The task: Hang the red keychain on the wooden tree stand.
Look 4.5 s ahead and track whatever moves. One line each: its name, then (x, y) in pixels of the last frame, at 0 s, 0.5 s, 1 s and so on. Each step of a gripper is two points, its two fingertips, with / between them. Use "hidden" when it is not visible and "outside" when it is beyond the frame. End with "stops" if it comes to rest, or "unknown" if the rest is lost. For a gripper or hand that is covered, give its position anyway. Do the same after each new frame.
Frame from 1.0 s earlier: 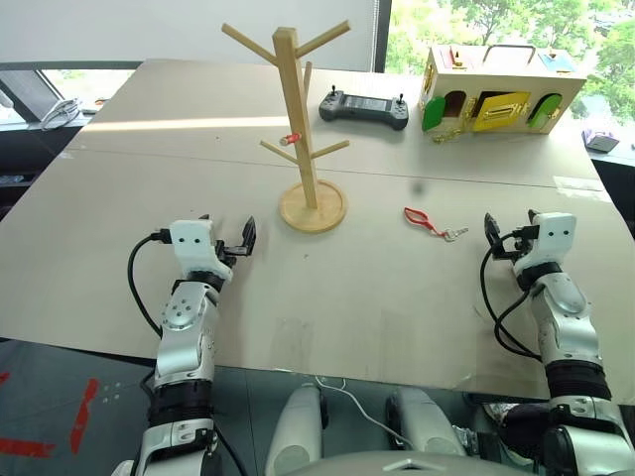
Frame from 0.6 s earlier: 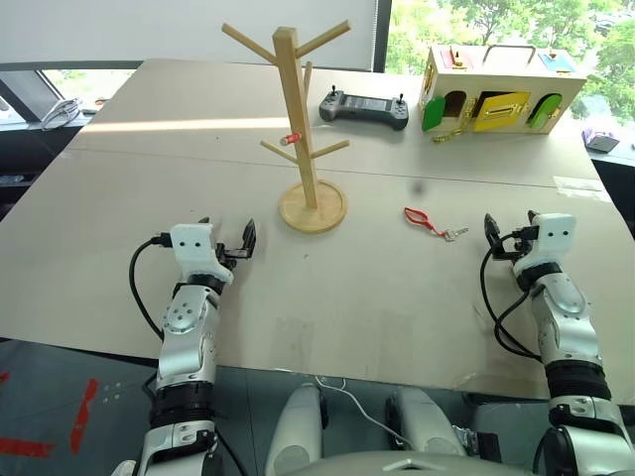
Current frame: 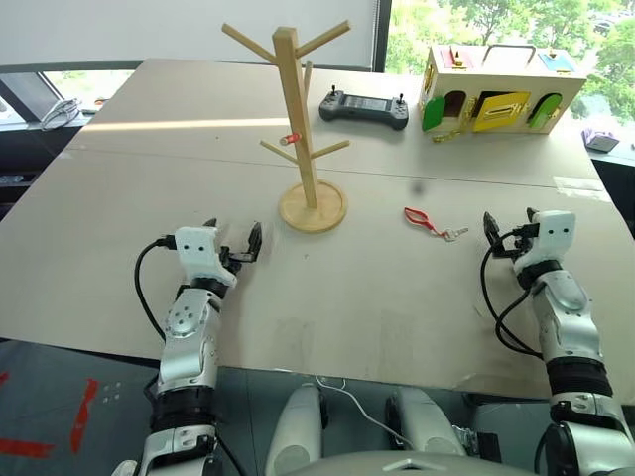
red keychain with keys: (433, 224) (433, 224) (433, 224) (431, 224) (405, 205) (345, 156) (303, 155) (287, 161) (298, 163) (302, 162)
left gripper: (215, 218)/(259, 222) (306, 248)/(339, 279) (319, 241)/(351, 275) (319, 242)/(353, 275) (293, 211)/(331, 244) (232, 167)/(279, 197) (221, 168)/(266, 195) (221, 170)/(265, 195) (220, 174)/(264, 196) (213, 193)/(259, 202)
right gripper: (486, 211)/(529, 207) (440, 234)/(469, 213) (414, 232)/(442, 212) (420, 227)/(432, 218) (403, 203)/(407, 197) (352, 147)/(356, 140) (310, 148)/(313, 140) (294, 154)/(298, 143) (311, 161)/(325, 142) (354, 175)/(389, 147)

